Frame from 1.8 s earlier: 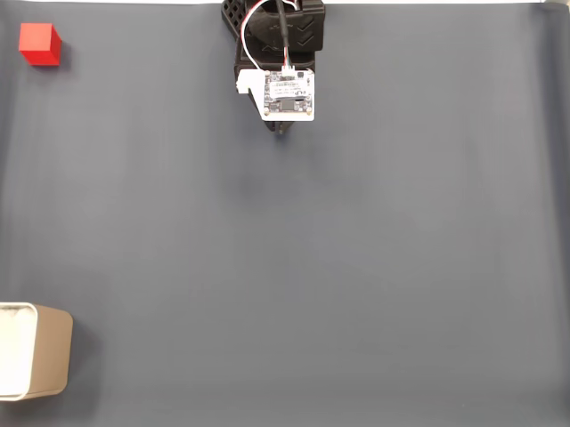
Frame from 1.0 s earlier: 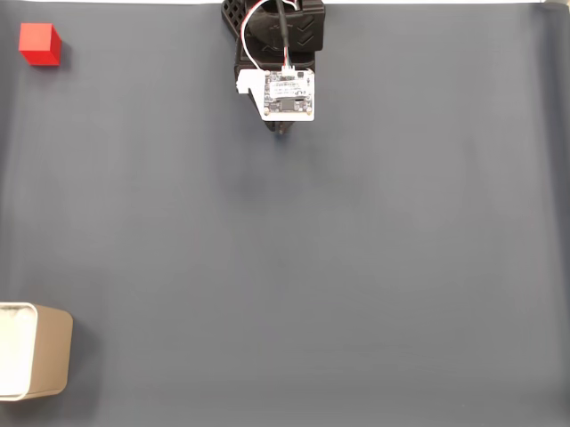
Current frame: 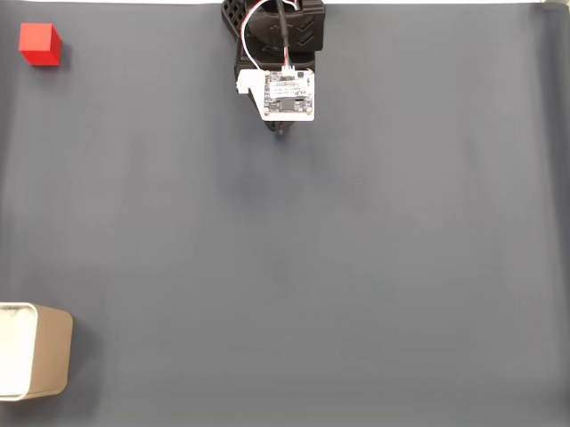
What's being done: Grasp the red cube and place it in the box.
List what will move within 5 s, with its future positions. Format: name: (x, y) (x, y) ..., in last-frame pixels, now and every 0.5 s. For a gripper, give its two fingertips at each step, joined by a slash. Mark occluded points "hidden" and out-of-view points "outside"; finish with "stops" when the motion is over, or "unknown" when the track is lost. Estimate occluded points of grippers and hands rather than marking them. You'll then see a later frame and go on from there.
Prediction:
black gripper: (273, 131)/(281, 133) (273, 131)/(281, 133) (273, 131)/(281, 133) (273, 145)/(282, 148) (275, 165)/(285, 167) (276, 163)/(286, 165) (271, 161)/(282, 163) (236, 160)/(247, 164) (180, 146)/(190, 153) (124, 106)/(131, 114) (84, 58)/(90, 65)

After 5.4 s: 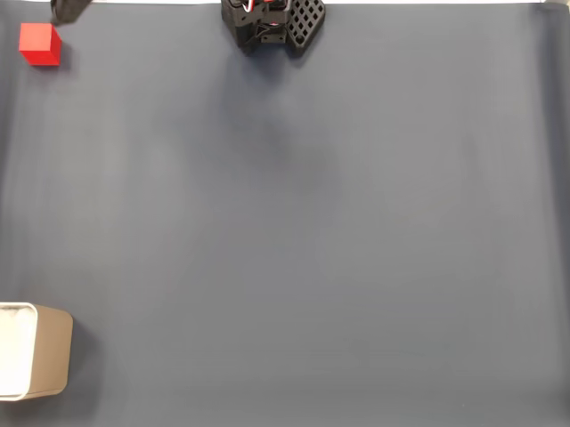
black gripper: (53, 20)/(56, 26) outside outside (39, 0)/(35, 21) (33, 0)/(22, 35) (36, 0)/(25, 43) (40, 1)/(28, 51) (46, 7)/(35, 59) (52, 13)/(41, 69) (56, 21)/(45, 84) (58, 25)/(47, 86)

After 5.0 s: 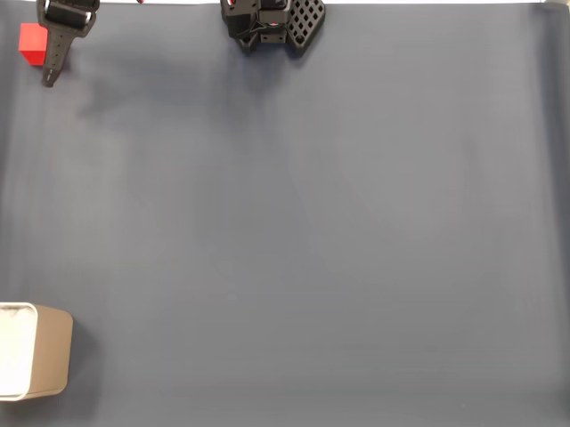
red cube: (40, 44) (40, 44) (40, 44) (40, 44) (40, 45) (40, 46) (40, 47) (41, 49) (46, 55) (41, 67) (34, 94)
black gripper: (58, 25)/(47, 86) (52, 20)/(39, 79) (51, 22)/(38, 81) (50, 24)/(37, 84) (48, 26)/(35, 86) (42, 28)/(29, 85) (41, 28)/(30, 72) (41, 28)/(32, 64) (42, 34)/(38, 71) (31, 44)/(36, 86) (21, 70)/(35, 115)

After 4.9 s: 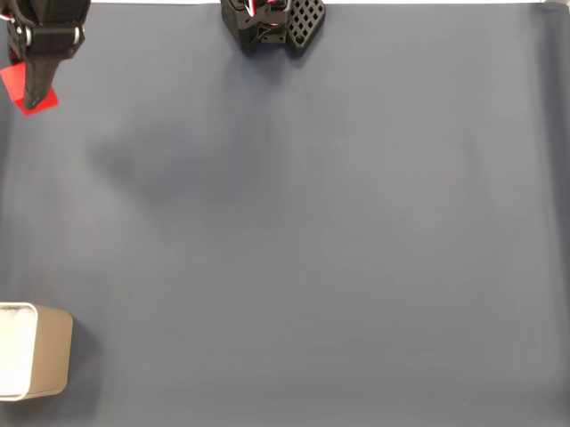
red cube: (29, 87) (54, 124) (64, 177) (42, 233) (27, 272) (4, 302) (0, 313) (0, 318) hidden hidden hidden
black gripper: (17, 62)/(28, 108) (36, 101)/(62, 145) (40, 156)/(80, 197) (18, 211)/(57, 254) (2, 253)/(39, 296) (0, 282)/(12, 326) (0, 291)/(0, 335) (0, 298)/(0, 342) (0, 305)/(0, 349) (0, 307)/(0, 351) (0, 309)/(0, 356)

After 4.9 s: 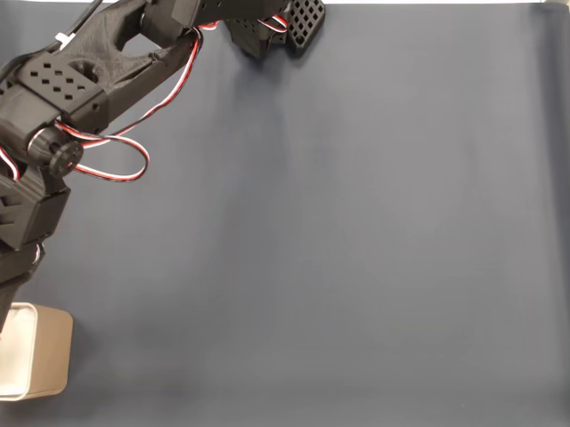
black gripper: (0, 309)/(0, 353) (0, 309)/(0, 366) (0, 310)/(1, 378) (0, 310)/(0, 367) (0, 318)/(0, 342) (64, 304)/(70, 315) (178, 265)/(189, 272) (241, 213)/(253, 217) (256, 178)/(267, 181) (264, 156)/(273, 158) (265, 139)/(273, 143)

